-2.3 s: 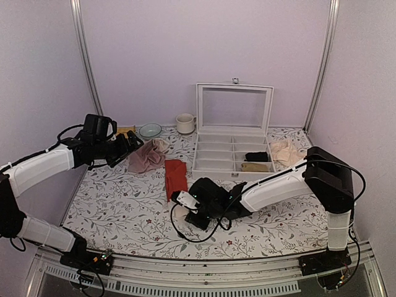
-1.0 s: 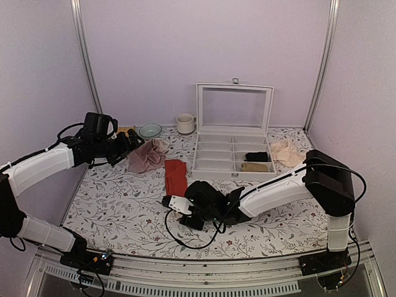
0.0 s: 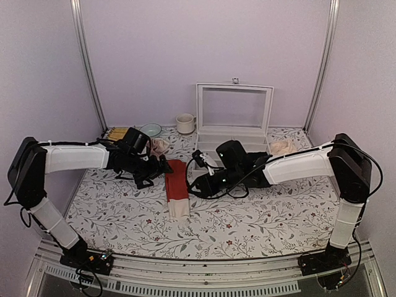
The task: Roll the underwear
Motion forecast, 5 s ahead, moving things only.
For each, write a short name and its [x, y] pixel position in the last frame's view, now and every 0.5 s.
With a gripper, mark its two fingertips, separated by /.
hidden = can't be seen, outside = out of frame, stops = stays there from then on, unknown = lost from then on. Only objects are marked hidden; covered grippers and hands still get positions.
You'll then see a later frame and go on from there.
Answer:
red underwear with cream waistband: [177, 188] [177, 188] [177, 188] [174, 189] [172, 189] stops
robot's left gripper: [154, 184]/[173, 171] [164, 198]/[175, 191] [171, 199]/[171, 199] [167, 198]/[167, 198] [157, 201]/[165, 199] [143, 189]/[161, 183] [129, 172]/[149, 160] [129, 173]/[148, 161] stops
robot's right gripper: [189, 190]/[197, 186] [195, 198]/[203, 195] [197, 195]/[204, 192] [197, 196]/[205, 193] [184, 188]/[192, 184] [168, 197]/[175, 190] [160, 216]/[167, 205] [163, 221]/[168, 208] [166, 223]/[170, 212] [167, 220]/[169, 216] [167, 218]/[167, 217]

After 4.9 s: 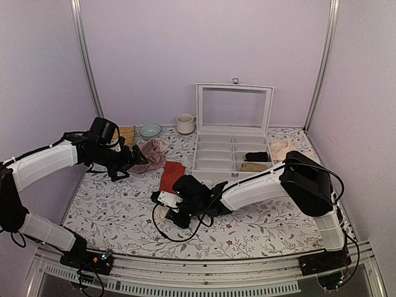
robot's left gripper: [129, 175]/[148, 162] [133, 176]/[150, 163] [139, 184]/[151, 174] [150, 188]/[155, 183] [153, 187]/[158, 182] [154, 181]/[160, 177] [153, 181]/[159, 176] [151, 182]/[159, 176] [149, 184]/[154, 181] [159, 189]/[162, 188] [158, 194]/[163, 193]
robot's right gripper: [167, 218]/[168, 217] [169, 221]/[169, 221] [170, 218]/[170, 217] [169, 211]/[169, 211] [167, 198]/[167, 198] [168, 189]/[168, 189] [168, 192]/[169, 192] stops

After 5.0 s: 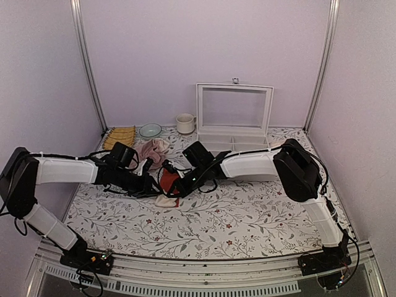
robot's left gripper: [158, 194]/[163, 192] [159, 193]/[163, 192] [162, 192]/[162, 192] [161, 192]/[161, 192] [161, 193]/[161, 193] [160, 194]/[163, 193] [158, 187]/[165, 185] [154, 185]/[162, 183] [155, 187]/[162, 184] [155, 187]/[162, 184] [160, 190]/[165, 188]
robot's right gripper: [169, 195]/[170, 195] [169, 195]/[170, 195] [169, 195]/[170, 195] [168, 196]/[173, 193] [175, 198]/[182, 194] [172, 191]/[179, 187] [172, 196]/[175, 194] [164, 183]/[165, 182] [166, 189]/[167, 189] [173, 199]/[174, 199] [173, 199]/[174, 198]

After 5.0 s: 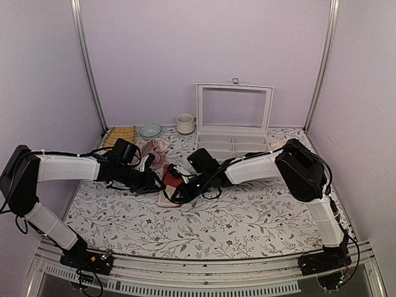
red underwear with cream waistband: [171, 186] [171, 186] [171, 186] [172, 187] [173, 188] [176, 190] stops
robot's left gripper: [160, 190]/[165, 188] [162, 199]/[167, 198] [163, 199]/[168, 197] [163, 199]/[167, 197] [160, 196]/[165, 194] [159, 195]/[164, 193] [158, 194]/[163, 192] [160, 198]/[167, 195] [158, 198]/[166, 196] [162, 199]/[170, 197] [163, 205]/[170, 203]
robot's right gripper: [173, 199]/[174, 198] [172, 200]/[175, 198] [170, 203]/[175, 199] [168, 207]/[173, 201] [170, 205]/[170, 204] [173, 206]/[174, 205] [177, 202]/[178, 202] [178, 202]/[179, 202] [180, 206]/[180, 206] stops

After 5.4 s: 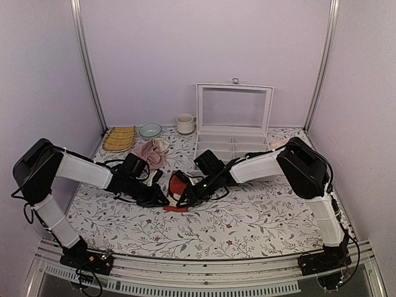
robot's right gripper: [179, 206]/[180, 206] [176, 206]/[180, 205] [179, 207]/[185, 203] [178, 212]/[184, 203] [177, 214]/[183, 201] [179, 208]/[188, 194] [174, 205]/[182, 189] [170, 205]/[176, 190] [169, 208]/[174, 194] [171, 210]/[176, 197] [175, 212]/[181, 201]

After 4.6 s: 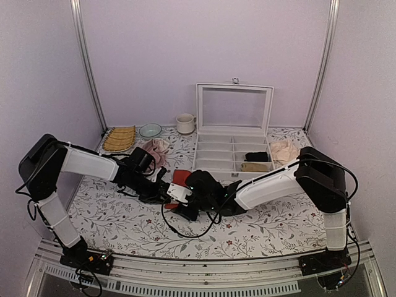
robot's left gripper: [169, 202]/[169, 202] [169, 202]/[169, 202] [169, 202]/[169, 202] [169, 202]/[169, 202] [166, 198]/[171, 197] [162, 192]/[169, 190] [163, 195]/[171, 191] [165, 197]/[174, 193] [169, 202]/[178, 198] [176, 202]/[181, 199] [176, 203]/[184, 200]
robot's right gripper: [172, 209]/[177, 197] [176, 213]/[181, 201] [178, 209]/[183, 199] [179, 205]/[181, 202] [180, 205]/[181, 203] [185, 204]/[186, 204] [188, 203]/[189, 203] stops

